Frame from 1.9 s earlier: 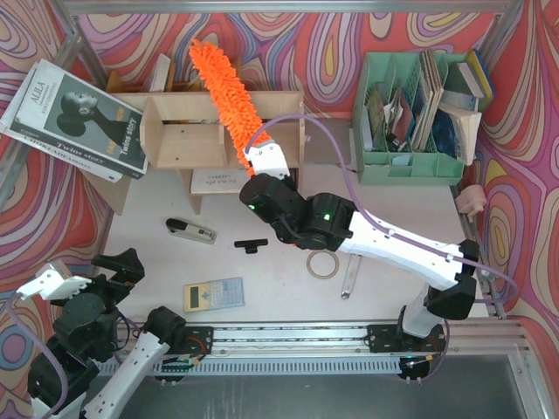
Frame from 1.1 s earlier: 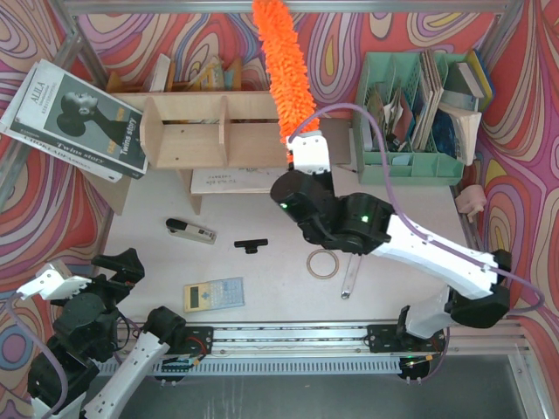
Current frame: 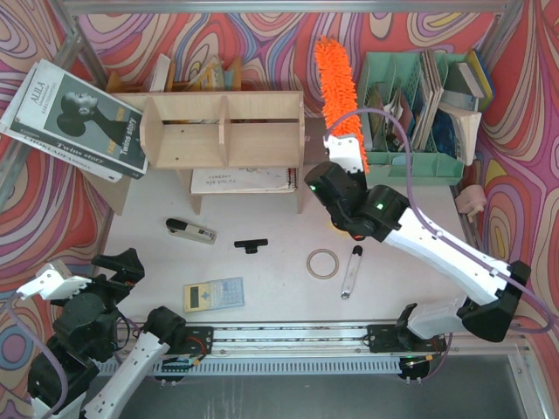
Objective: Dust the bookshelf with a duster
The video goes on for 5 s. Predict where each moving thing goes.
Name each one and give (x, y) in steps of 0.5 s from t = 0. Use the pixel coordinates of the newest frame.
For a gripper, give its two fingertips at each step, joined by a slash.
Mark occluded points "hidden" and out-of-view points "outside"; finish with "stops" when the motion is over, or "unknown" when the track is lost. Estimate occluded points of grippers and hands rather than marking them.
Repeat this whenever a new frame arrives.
orange fluffy duster: (343, 131) (324, 127) (325, 141) (330, 163) (325, 199) (318, 216) (315, 190) (314, 182) (315, 161) (313, 181) (315, 173)
robot's left gripper: (106, 271)/(131, 249) (106, 271)/(131, 249) (106, 270)/(131, 248) (106, 270)/(131, 249) (108, 269)/(134, 247) (113, 265)/(141, 243) (124, 256)/(156, 237) (130, 253)/(164, 237) (129, 254)/(163, 237) (121, 259)/(153, 241) (121, 259)/(152, 241)
robot's right gripper: (347, 185)/(357, 184) (336, 184)/(346, 182) (333, 193)/(342, 192) (344, 205)/(353, 205) (319, 240)/(326, 241) (313, 254)/(320, 256) (311, 230)/(317, 231) (305, 239)/(311, 241) (305, 218)/(311, 219) (304, 233)/(310, 235) (307, 225)/(313, 226)

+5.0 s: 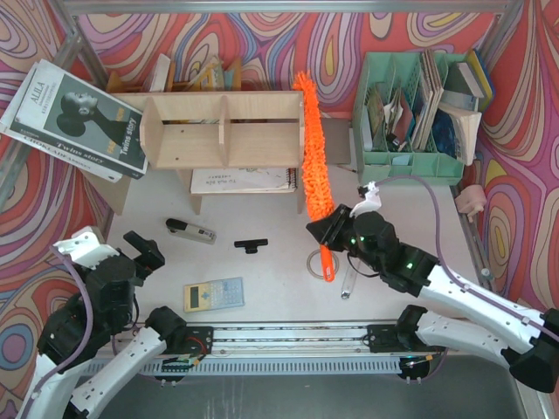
orange fluffy duster: (315, 173) (312, 192) (309, 212) (307, 222) (308, 217) (310, 203) (309, 202) (315, 206) (320, 172) (302, 160) (302, 175)
robot's right gripper: (307, 227)/(313, 229) (311, 258)/(317, 259) (302, 253)/(308, 255) (297, 267)/(303, 269) (300, 264)/(306, 265) (302, 250)/(308, 251) (300, 253)/(307, 254) (310, 253)/(317, 254) (316, 234)/(322, 234) (316, 235)/(322, 232) (323, 248)/(329, 245)

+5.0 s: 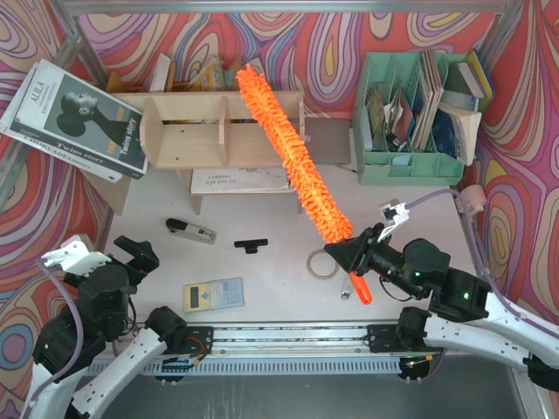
orange fluffy duster: (302, 175) (298, 167) (247, 155) (289, 186) (284, 247) (293, 251) (294, 263) (288, 275) (288, 260) (275, 243) (254, 232)
robot's right gripper: (324, 247)/(330, 245) (312, 231)/(319, 229) (274, 240)/(282, 235) (285, 290)/(294, 286) (298, 316)/(306, 314) (313, 319)/(320, 317) (308, 336)/(316, 332) (313, 339)/(320, 335) (308, 324)/(316, 321) (297, 305)/(304, 302) (284, 285)/(291, 282)

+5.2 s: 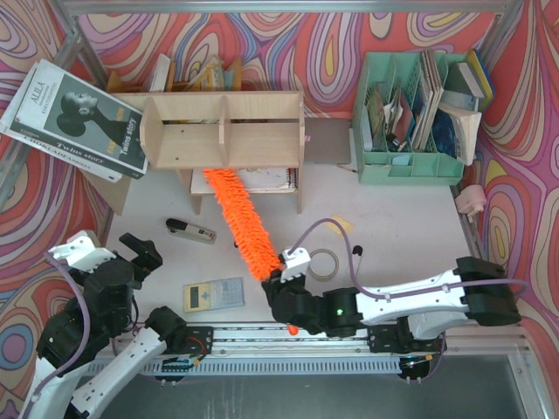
orange fluffy duster: (245, 227) (245, 222) (258, 221) (250, 222) (271, 219) (287, 219) (288, 220) (263, 219) (267, 220) stops
robot's right gripper: (264, 283)/(271, 281) (253, 279)/(260, 276) (265, 275)/(273, 273) (273, 271)/(280, 271) (273, 271)/(281, 270) (290, 268)/(297, 268) (288, 272)/(296, 273) (268, 277)/(276, 276) (268, 275)/(275, 274) (277, 272)/(285, 272) (273, 274)/(281, 273)

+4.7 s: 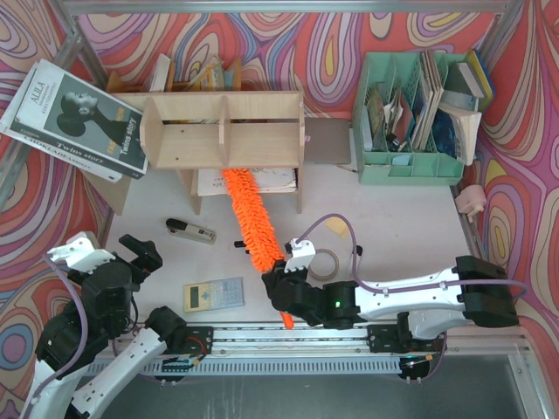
orange fluffy duster: (253, 222) (274, 220) (256, 223) (236, 230) (232, 237) (234, 244) (236, 249) (239, 243) (255, 235) (280, 231) (299, 228)
robot's right gripper: (264, 276)/(272, 275) (282, 270)/(290, 270) (261, 278)/(269, 276) (252, 287)/(260, 284) (251, 295)/(258, 291) (257, 301)/(264, 297) (260, 305)/(267, 301) (260, 300)/(267, 295) (284, 286)/(292, 284) (274, 289)/(281, 286) (306, 276)/(313, 276)

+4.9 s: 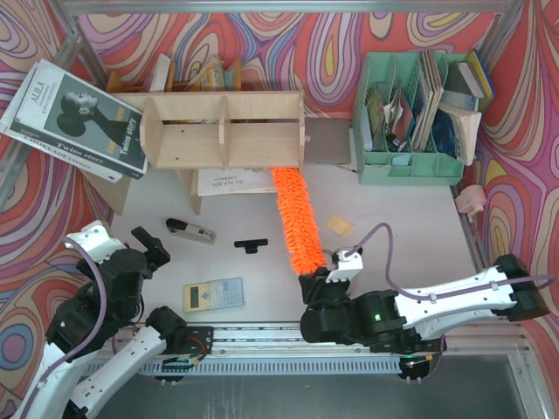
orange fluffy duster: (300, 228) (297, 228) (263, 235) (238, 237) (243, 234) (236, 240) (238, 243) (241, 245) (239, 252) (239, 260) (241, 268)
robot's right gripper: (302, 278)/(309, 277) (300, 282)/(308, 282) (284, 281)/(292, 280) (260, 294)/(268, 290) (263, 293)/(270, 289) (275, 294)/(281, 288) (289, 298)/(296, 292) (286, 297)/(292, 290) (285, 303)/(291, 297) (286, 303)/(292, 297) (282, 310)/(288, 304)

